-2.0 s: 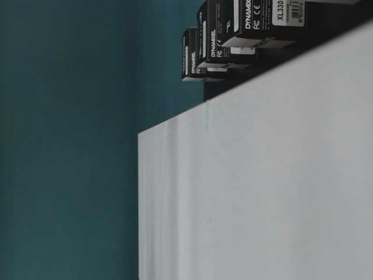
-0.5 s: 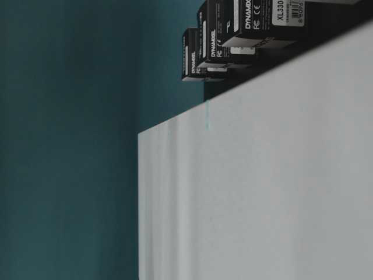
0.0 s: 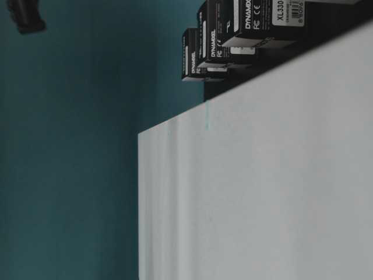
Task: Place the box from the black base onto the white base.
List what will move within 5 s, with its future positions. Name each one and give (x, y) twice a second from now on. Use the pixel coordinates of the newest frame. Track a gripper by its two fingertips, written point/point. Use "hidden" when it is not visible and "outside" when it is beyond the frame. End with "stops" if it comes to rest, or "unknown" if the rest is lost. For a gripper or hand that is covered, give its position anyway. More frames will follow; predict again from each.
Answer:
black Dynamixel box: (205, 55) (205, 55) (205, 55) (205, 60) (205, 65) (205, 65) (205, 65) (177, 71) (128, 82) (107, 107) (103, 144)
black robot gripper: outside (177, 5)/(186, 0) (194, 23)/(207, 7) (198, 43)/(212, 32) (203, 63)/(216, 57) (205, 61)/(218, 57) (208, 61)/(218, 59) (181, 68)/(189, 67) (134, 80)/(139, 80) (113, 104)/(117, 104) (110, 140)/(114, 140)

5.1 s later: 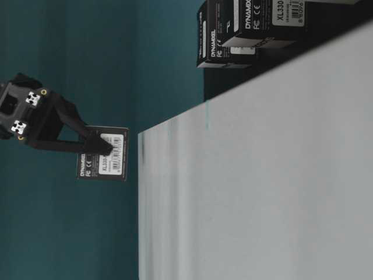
black Dynamixel box: (103, 153) (113, 155) (121, 157) (120, 159) (121, 155) stops
black robot gripper: (109, 148)/(113, 149) (119, 150)/(124, 152) (125, 153)/(131, 155) (115, 152)/(121, 155) (92, 121)/(100, 119) (74, 71)/(85, 69) (56, 20)/(65, 19) outside outside outside outside

